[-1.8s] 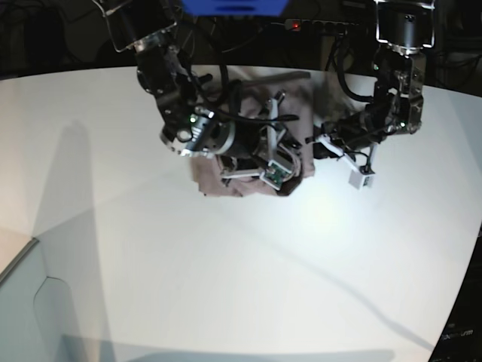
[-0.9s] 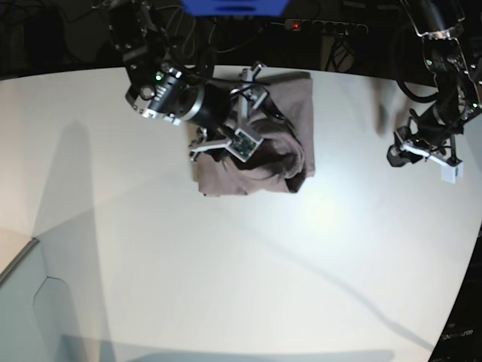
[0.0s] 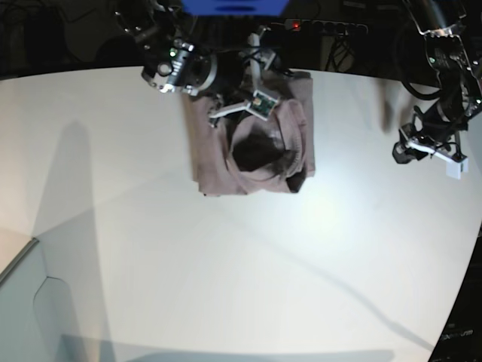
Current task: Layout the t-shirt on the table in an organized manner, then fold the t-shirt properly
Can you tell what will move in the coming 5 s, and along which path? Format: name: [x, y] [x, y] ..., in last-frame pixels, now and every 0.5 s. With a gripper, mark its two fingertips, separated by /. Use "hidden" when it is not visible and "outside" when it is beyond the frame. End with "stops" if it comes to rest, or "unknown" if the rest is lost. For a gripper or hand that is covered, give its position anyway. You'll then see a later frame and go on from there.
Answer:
robot's left gripper: [409, 153]/[398, 160] [409, 154]/[398, 160] [409, 152]/[398, 158] [424, 145]/[413, 150] [426, 146]/[415, 152] [395, 193]/[367, 201] [321, 182]/[285, 182] [357, 176]/[324, 178] [363, 164]/[335, 172] [359, 161]/[333, 170] [309, 139]/[279, 142]
robot's right gripper: [287, 77]/[270, 104] [284, 65]/[270, 94] [289, 90]/[274, 118] [325, 59]/[315, 88] [319, 42]/[310, 72] [265, 75]/[249, 101] [244, 87]/[224, 111] [243, 80]/[224, 104] stops

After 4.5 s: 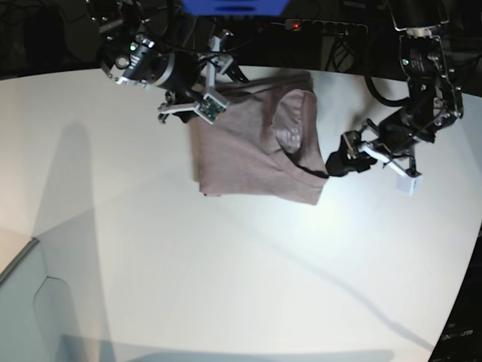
mauve t-shirt: [258, 140] [258, 140] [258, 140] [258, 140] [258, 140] [259, 141] [247, 144] [220, 151] [198, 165] [183, 167] [179, 175]
robot's left gripper: [359, 161]/[333, 170] [309, 139]/[279, 142] [307, 139]/[275, 142] [320, 138]/[289, 143] [319, 126]/[289, 132] [298, 131]/[293, 133] [290, 146]/[285, 146] [261, 180]/[256, 177] [230, 196]/[226, 192] [198, 201]/[194, 194] [196, 213]/[192, 205]
robot's right gripper: [243, 82]/[224, 106] [243, 83]/[223, 106] [243, 83]/[224, 107] [243, 83]/[223, 107] [243, 84]/[224, 108] [243, 84]/[223, 108] [199, 119]/[175, 139] [116, 148]/[88, 154] [86, 129]/[60, 131] [92, 126]/[67, 127] [94, 122]/[68, 123]

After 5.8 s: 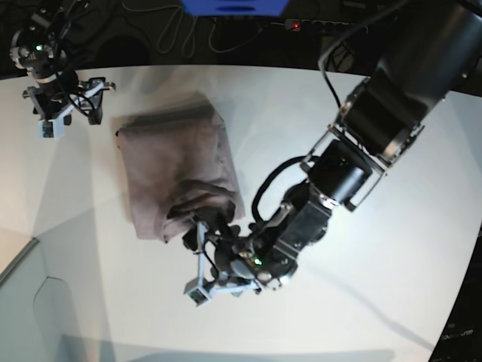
robot's left gripper: [217, 266]/[196, 242] [288, 249]/[261, 236] [311, 224]/[284, 215] [302, 209]/[298, 208] [338, 178]/[338, 178] [348, 173]/[348, 173] [335, 184]/[335, 184] [356, 159]/[356, 159] [362, 147]/[362, 147] stops
robot's right gripper: [97, 121]/[71, 122] [98, 121]/[72, 121] [98, 123]/[73, 124] [98, 132]/[73, 133] [101, 143]/[96, 143] [147, 133]/[142, 134] [110, 143]/[105, 144] [188, 146]/[183, 149] [211, 141]/[206, 145] [202, 128]/[197, 132] [198, 143]/[193, 147]

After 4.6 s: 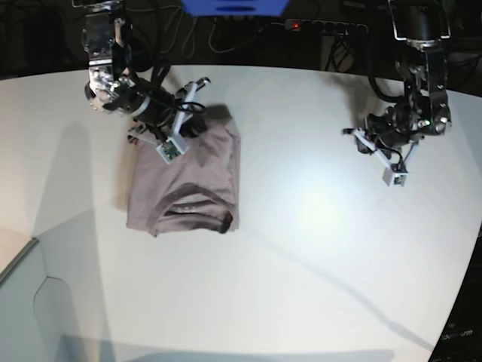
robot's left gripper: [362, 148]/[362, 148] [362, 147]/[362, 147] [362, 147]/[362, 147] [360, 145]/[360, 145] [353, 120]/[353, 120] [348, 79]/[348, 79] [346, 79]/[346, 79] [348, 60]/[348, 60] [343, 43]/[343, 43] [341, 9]/[341, 9] [339, 8]/[339, 8]
robot's right gripper: [202, 129]/[197, 133] [190, 144]/[184, 147] [185, 139]/[180, 142] [179, 135]/[174, 138] [158, 102]/[152, 105] [159, 66]/[153, 69] [160, 53]/[154, 56] [159, 53]/[154, 56] [160, 49]/[155, 52] [170, 16]/[165, 18] [174, 7]/[170, 8]

